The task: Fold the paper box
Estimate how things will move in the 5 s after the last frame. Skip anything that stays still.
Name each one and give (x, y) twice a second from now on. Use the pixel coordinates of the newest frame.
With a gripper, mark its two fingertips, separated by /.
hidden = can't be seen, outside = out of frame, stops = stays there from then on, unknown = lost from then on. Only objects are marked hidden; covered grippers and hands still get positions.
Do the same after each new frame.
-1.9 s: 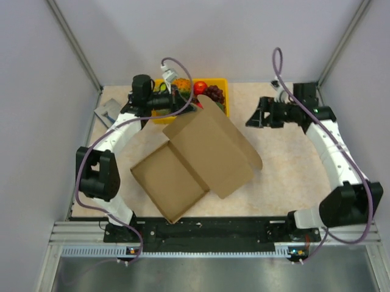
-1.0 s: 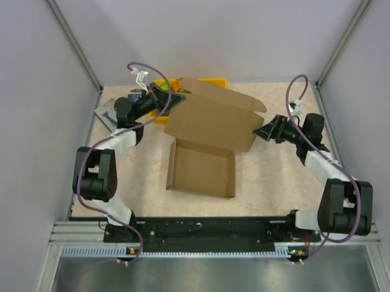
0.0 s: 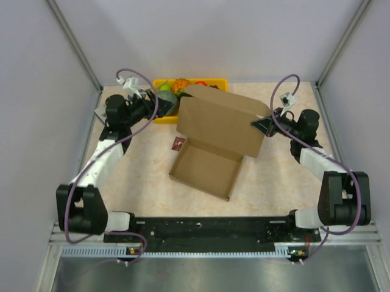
brown cardboard box: (216, 141) (219, 137) (225, 134) (232, 133) (241, 130) stops
robot's left gripper: (163, 104)/(173, 102) (106, 178)/(118, 161) (114, 176)/(127, 159) (165, 138)/(181, 134) (175, 138)/(192, 139) (168, 141)/(186, 143) (171, 144)/(182, 145) (168, 134)/(179, 136) (171, 141)/(188, 144) (172, 143)/(182, 145) (170, 142)/(172, 142)
robot's right gripper: (251, 122)/(251, 122) (250, 118)/(250, 118) (262, 115)/(262, 115) (269, 119)/(269, 119) (281, 119)/(281, 119) (280, 117)/(280, 117) stops

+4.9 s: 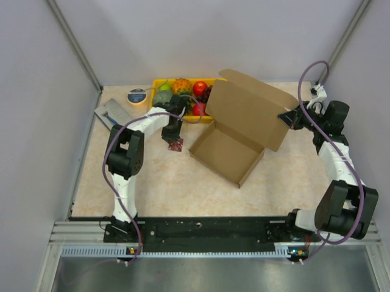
brown cardboard box: (240, 128) (240, 128) (240, 127) (241, 128) (239, 128) (236, 129) (226, 134) (217, 140) (211, 144) (205, 145) (197, 147)
small red packet: (175, 144) (179, 145) (180, 145) (182, 146) (181, 140) (190, 140) (220, 162) (214, 169) (209, 174) (200, 174) (197, 176)
robot's left gripper: (169, 142)/(173, 143) (170, 141)/(170, 141) (169, 135)/(187, 136) (175, 142)/(189, 144) (173, 143)/(178, 144) (186, 126)/(193, 127) (178, 128)/(197, 130) (162, 117)/(175, 119) (174, 119)/(174, 119) (171, 118)/(171, 118) (167, 123)/(167, 123)
robot's right gripper: (279, 115)/(279, 115) (279, 115)/(279, 115) (279, 115)/(279, 115) (279, 114)/(279, 114) (279, 114)/(279, 114) (270, 115)/(270, 115) (256, 119)/(256, 119) (246, 120)/(246, 120) (242, 122)/(244, 120) (247, 123)/(249, 122) (235, 125)/(235, 125)

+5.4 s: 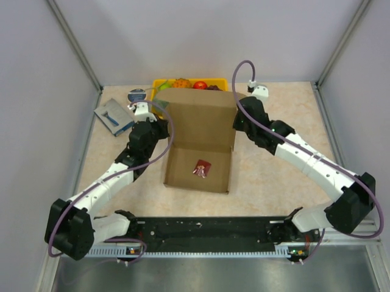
brown cardboard box: (200, 140) (202, 137) (201, 140) (201, 146) (198, 158) (198, 163) (198, 163) (198, 164) stops
robot's left gripper: (167, 120)/(167, 120) (168, 123)/(168, 123) (169, 128)/(169, 128) (170, 138)/(170, 138) (169, 150)/(169, 150) (165, 163)/(165, 163) (164, 166)/(169, 165) (144, 139)/(159, 140) (158, 139)/(173, 139) (167, 169)/(173, 168) (168, 168)/(174, 167)
robot's right gripper: (237, 118)/(237, 118) (235, 115)/(235, 115) (234, 121)/(234, 121) (235, 132)/(235, 132) (234, 148)/(235, 148) (236, 180)/(253, 177) (205, 101)/(218, 107) (185, 145)/(189, 148) (192, 162)/(196, 164) (200, 172)/(205, 173) (218, 178)/(222, 179)

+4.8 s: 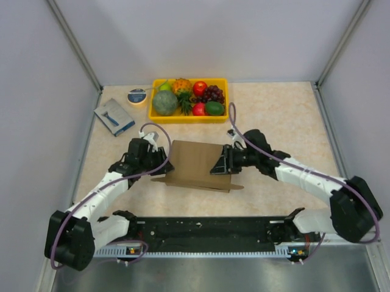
brown cardboard box: (198, 166) (200, 168) (201, 168) (201, 167) (202, 167) (201, 165) (201, 163) (205, 163) (210, 162) (212, 155) (211, 151)
robot's left gripper: (167, 169)/(173, 168) (163, 165)/(174, 163) (164, 169)/(174, 167) (168, 170)/(174, 168) (149, 164)/(162, 160) (135, 173)/(150, 164) (130, 178)/(143, 166) (123, 176)/(135, 165) (154, 167)/(166, 166) (167, 140)/(180, 140) (170, 103)/(183, 109)
robot's right gripper: (211, 172)/(215, 172) (222, 178)/(225, 178) (223, 182)/(226, 183) (224, 179)/(228, 180) (200, 207)/(211, 186) (209, 189)/(210, 187) (208, 181)/(208, 181) (206, 165)/(206, 165) (225, 157)/(225, 157) (226, 145)/(226, 145) (223, 137)/(223, 137)

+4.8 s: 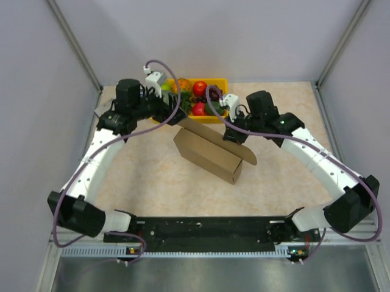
brown cardboard box: (211, 151) (210, 151) (210, 151) (210, 148) (210, 145) (210, 142) (210, 141) (208, 138) (208, 133) (209, 130) (210, 130)
robot's left gripper: (172, 109)/(186, 115) (178, 110)/(185, 116) (177, 117)/(180, 120) (178, 118)/(178, 118) (175, 118)/(175, 118) (175, 117)/(175, 117) (175, 116)/(175, 116) (172, 115)/(172, 115) (174, 112)/(174, 112) stops
robot's right gripper: (224, 138)/(224, 138) (223, 136)/(223, 136) (222, 136)/(222, 136) (222, 132)/(222, 131) (244, 121)/(255, 118) (246, 128)/(252, 127) (250, 130)/(252, 130) (246, 128)/(246, 128) (244, 119)/(244, 119) (244, 114)/(244, 114) (243, 113)/(243, 113)

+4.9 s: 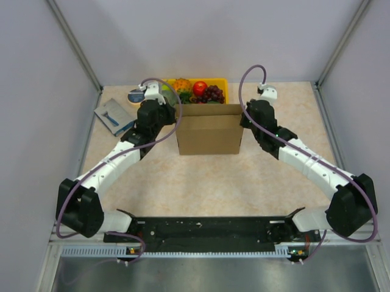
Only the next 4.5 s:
robot's left gripper: (175, 109)/(175, 109) (176, 112)/(176, 112) (176, 115)/(176, 115) (176, 118)/(176, 118) (176, 120)/(176, 120) (176, 123)/(176, 123) (171, 134)/(183, 132) (165, 126)/(174, 119) (180, 132)/(184, 126) (179, 133)/(185, 127)
robot's right gripper: (243, 113)/(243, 113) (243, 114)/(243, 114) (243, 115)/(243, 115) (243, 117)/(243, 117) (237, 126)/(255, 125) (205, 93)/(210, 97) (205, 116)/(206, 119) (206, 115)/(208, 117) (206, 115)/(209, 117) (229, 99)/(243, 103)

